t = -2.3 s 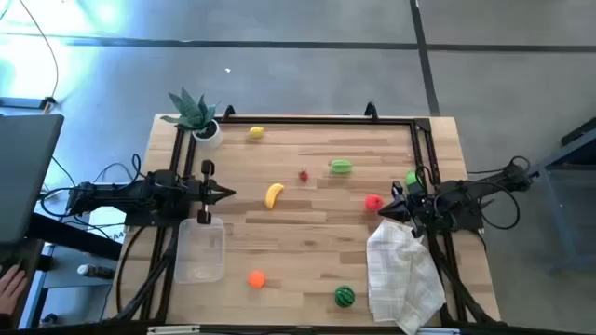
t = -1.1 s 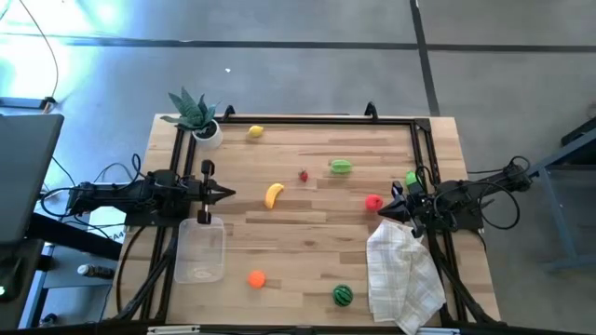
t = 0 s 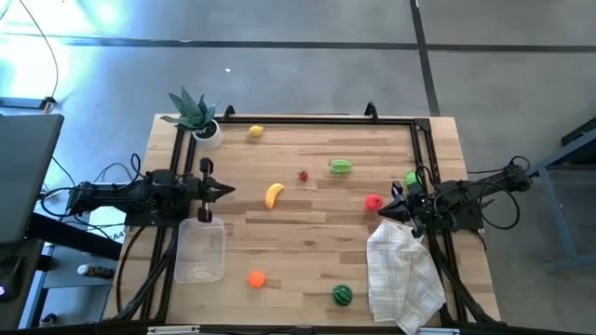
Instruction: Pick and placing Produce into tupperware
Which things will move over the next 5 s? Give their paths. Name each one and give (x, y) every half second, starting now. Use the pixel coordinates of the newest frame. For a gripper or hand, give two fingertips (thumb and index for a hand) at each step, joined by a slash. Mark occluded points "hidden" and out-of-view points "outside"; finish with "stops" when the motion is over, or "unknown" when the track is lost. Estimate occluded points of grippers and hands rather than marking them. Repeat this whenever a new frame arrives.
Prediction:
clear plastic container: (200, 250) (200, 250) (200, 250) (200, 250) (200, 250) (200, 250) (200, 250) (200, 250) (200, 250) (205, 250) (227, 250)
orange toy fruit: (256, 279) (256, 279) (256, 279) (256, 279) (256, 279) (256, 279) (256, 279) (256, 279) (256, 279) (259, 279) (272, 279)
robot's left gripper: (236, 189)/(236, 189) (226, 177)/(226, 177) (219, 161)/(219, 161) (195, 157)/(195, 157) (174, 157)/(174, 157) (212, 172)/(212, 172) (221, 213)/(221, 213) (205, 235)/(205, 235) (204, 238)/(204, 238) (218, 255)/(218, 255) (243, 251)/(243, 251)
robot's right gripper: (377, 212)/(377, 212) (377, 212)/(377, 212) (379, 196)/(379, 196) (392, 177)/(392, 177) (409, 168)/(409, 168) (402, 164)/(402, 164) (394, 173)/(394, 173) (395, 182)/(395, 182) stops

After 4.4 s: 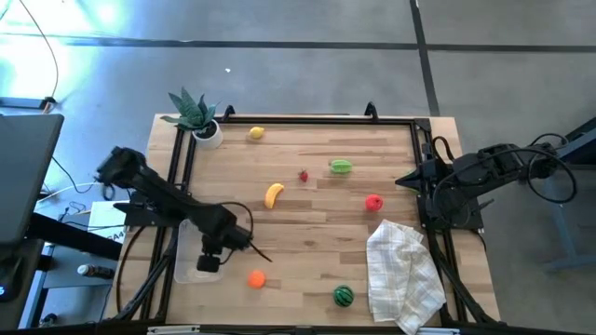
clear plastic container: (200, 250) (223, 250) (245, 250) (262, 245) (270, 241) (270, 241) (270, 241) (277, 244) (290, 247) stops
orange toy fruit: (256, 279) (270, 279) (283, 279) (289, 279) (289, 279) (289, 279) (289, 279) (290, 283) (292, 288) stops
robot's left gripper: (214, 253)/(214, 253) (241, 254)/(241, 254) (263, 241)/(263, 241) (280, 235)/(280, 235) (288, 233)/(288, 233) (240, 221)/(240, 221) (238, 247)/(238, 247) (251, 255)/(251, 255) (268, 257)/(268, 257) (253, 271)/(253, 271) (265, 274)/(265, 274)

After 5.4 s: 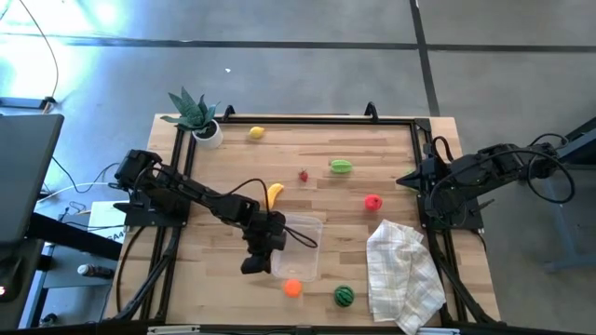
robot's left gripper: (270, 273)/(270, 273) (267, 274)/(267, 274) (275, 275)/(275, 275) (275, 270)/(275, 270) (268, 179)/(268, 179) (251, 150)/(251, 150) (257, 132)/(257, 132) (255, 120)/(256, 129) (260, 119)/(262, 127) (252, 122)/(254, 128) (256, 126)/(258, 132)

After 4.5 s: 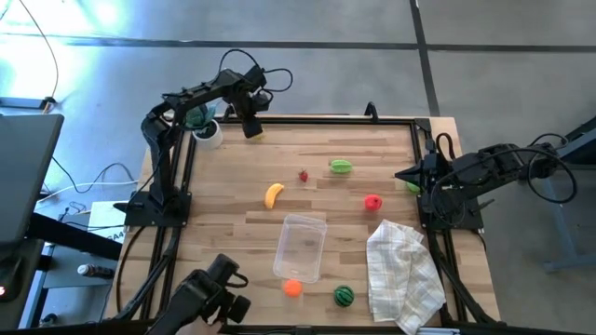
yellow toy lemon: (256, 135) hidden hidden (245, 143) (247, 149) (261, 142) (251, 138) (250, 144) (250, 140) (251, 136) hidden
robot's left gripper: (252, 122)/(254, 128) (256, 126)/(258, 132) (257, 127)/(259, 133) (252, 133)/(254, 139) (253, 132)/(254, 138) (262, 132)/(262, 138) (259, 128)/(258, 135) (249, 139)/(247, 145) (254, 141)/(253, 147) (260, 135)/(255, 147) (255, 132)/(249, 146)

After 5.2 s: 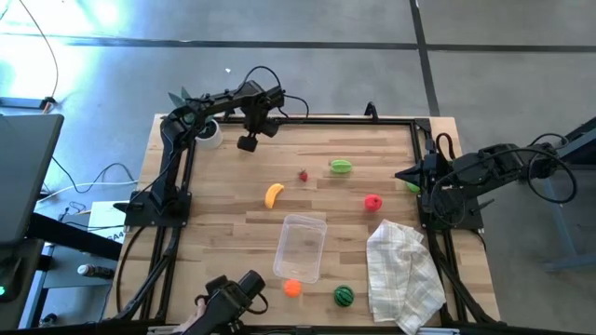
yellow toy lemon: hidden (261, 149) (265, 145) (269, 142) (272, 139) (272, 141) (272, 141) (272, 143) (273, 145) (279, 141) (289, 145)
human hand: (201, 301)/(229, 316) (200, 306)/(228, 318) (207, 300)/(232, 316) (214, 294)/(237, 314) (219, 289)/(241, 312) (222, 290)/(243, 313) (222, 293)/(242, 312) (222, 298)/(240, 312) (222, 303)/(237, 313) outside outside
robot's left gripper: (256, 134)/(250, 147) (256, 138)/(252, 151) (262, 134)/(256, 147) (271, 126)/(265, 139) (271, 131)/(265, 144) (274, 132)/(268, 145) (274, 136)/(270, 145) (274, 136)/(270, 145) (274, 142)/(270, 150) (279, 140)/(275, 147) (298, 140)/(292, 149)

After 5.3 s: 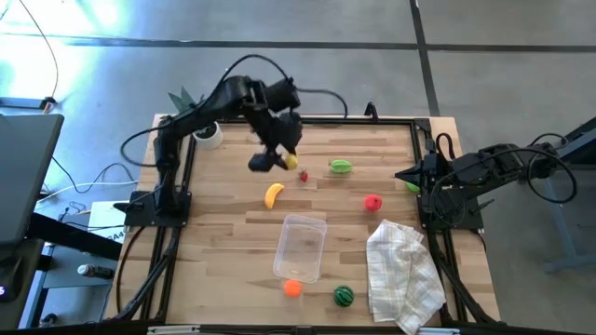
yellow toy lemon: (291, 161) (290, 194) (298, 230) hidden hidden hidden hidden hidden hidden (297, 241) (295, 244)
robot's left gripper: (295, 158)/(288, 170) (295, 188)/(287, 201) (307, 228)/(296, 238) (312, 239)/(303, 249) (306, 236)/(298, 246) (302, 237)/(295, 247) (302, 236)/(293, 249) (303, 230)/(296, 244) (298, 208)/(299, 224) (275, 181)/(279, 195) (267, 175)/(273, 187)

